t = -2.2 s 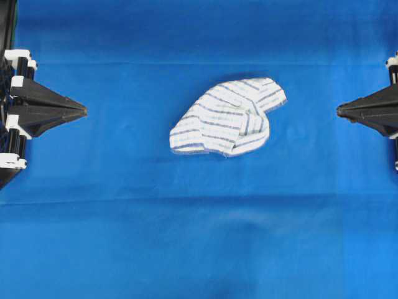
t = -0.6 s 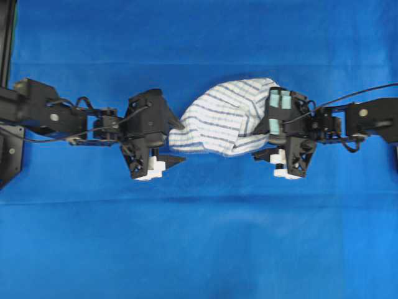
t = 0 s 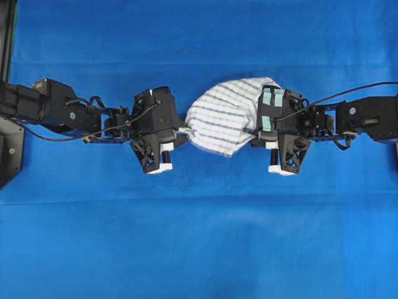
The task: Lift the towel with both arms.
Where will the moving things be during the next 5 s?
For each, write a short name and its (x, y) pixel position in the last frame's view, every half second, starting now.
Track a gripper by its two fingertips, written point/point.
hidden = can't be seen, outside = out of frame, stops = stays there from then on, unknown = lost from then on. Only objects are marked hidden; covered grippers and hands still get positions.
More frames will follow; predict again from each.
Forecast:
white towel with blue stripes: (229, 116) (224, 115) (219, 109) (211, 82) (207, 73) (209, 96) (212, 119) (213, 124) (213, 124) (213, 124) (214, 133)
robot's left gripper: (191, 136)/(191, 147) (189, 131)/(189, 138) (182, 108)/(182, 116) (162, 73)/(161, 83) (158, 66)/(158, 89) (157, 48)/(156, 112) (183, 93)/(182, 145) (183, 132)/(182, 174) (182, 143)/(180, 181) (178, 163)/(178, 166) (181, 169)/(181, 172)
robot's right gripper: (248, 147)/(250, 133) (241, 136)/(242, 124) (242, 107)/(243, 92) (252, 69)/(254, 50) (244, 67)/(246, 45) (241, 82)/(247, 21) (248, 118)/(254, 71) (247, 159)/(253, 121) (239, 169)/(244, 134) (240, 159)/(242, 146) (235, 152)/(237, 141)

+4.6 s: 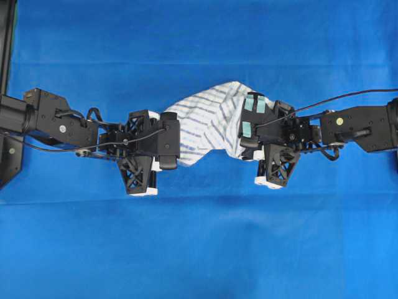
white towel with blue stripes: (213, 124) (215, 134) (212, 126) (203, 90) (200, 70) (209, 70) (239, 89) (261, 103) stops
robot's left gripper: (178, 163)/(178, 166) (182, 169)/(181, 172) (173, 154)/(172, 157) (147, 107)/(147, 111) (119, 68)/(118, 74) (119, 58)/(117, 80) (124, 35)/(118, 107) (172, 72)/(168, 131) (207, 95)/(205, 143) (221, 107)/(222, 145) (229, 100)/(231, 136)
robot's right gripper: (240, 158)/(242, 146) (236, 149)/(237, 137) (245, 123)/(247, 109) (252, 65)/(255, 46) (262, 27)/(267, 4) (263, 27)/(267, 3) (257, 56)/outside (258, 89)/(270, 32) (271, 130)/(281, 88) (282, 154)/(289, 116) (278, 165)/(283, 130)

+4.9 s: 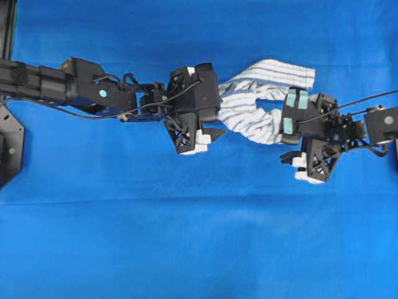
white towel with blue stripes: (261, 103) (262, 102) (263, 102) (241, 98) (203, 93) (189, 89) (180, 84) (183, 98) (194, 122) (205, 145) (205, 145)
robot's left gripper: (228, 100)/(231, 136) (233, 104)/(236, 137) (232, 116)/(232, 119) (224, 109)/(224, 112) (185, 87)/(185, 91) (144, 48)/(144, 53) (139, 49)/(139, 54) (125, 31)/(123, 93) (133, 58)/(130, 121) (168, 100)/(166, 149) (188, 142)/(185, 184)
robot's right gripper: (279, 163)/(285, 128) (274, 161)/(280, 128) (276, 147)/(278, 136) (257, 129)/(260, 116) (235, 89)/(239, 73) (229, 46)/(233, 25) (230, 55)/(234, 34) (226, 73)/(239, 11) (230, 93)/(242, 38) (242, 136)/(251, 93) (239, 167)/(246, 130)

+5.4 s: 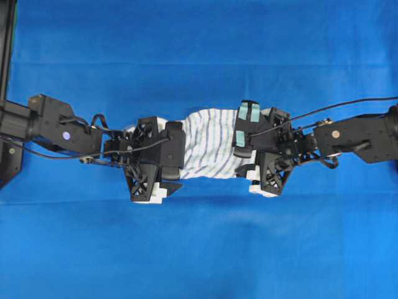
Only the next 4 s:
white towel with blue stripes: (205, 145) (205, 143) (202, 145) (189, 144) (177, 108) (170, 83) (165, 81) (167, 107) (175, 137)
robot's left gripper: (189, 153)/(185, 191) (187, 166)/(185, 180) (184, 167)/(183, 172) (176, 151)/(175, 158) (153, 106)/(153, 114) (133, 71)/(133, 80) (134, 68)/(133, 78) (134, 36)/(129, 108) unknown
robot's right gripper: (234, 177)/(239, 142) (235, 173)/(238, 151) (232, 163)/(234, 149) (232, 132)/(236, 115) (243, 95)/(247, 74) (246, 69)/(251, 44) (247, 61)/(252, 36) (245, 69)/(259, 6) unknown

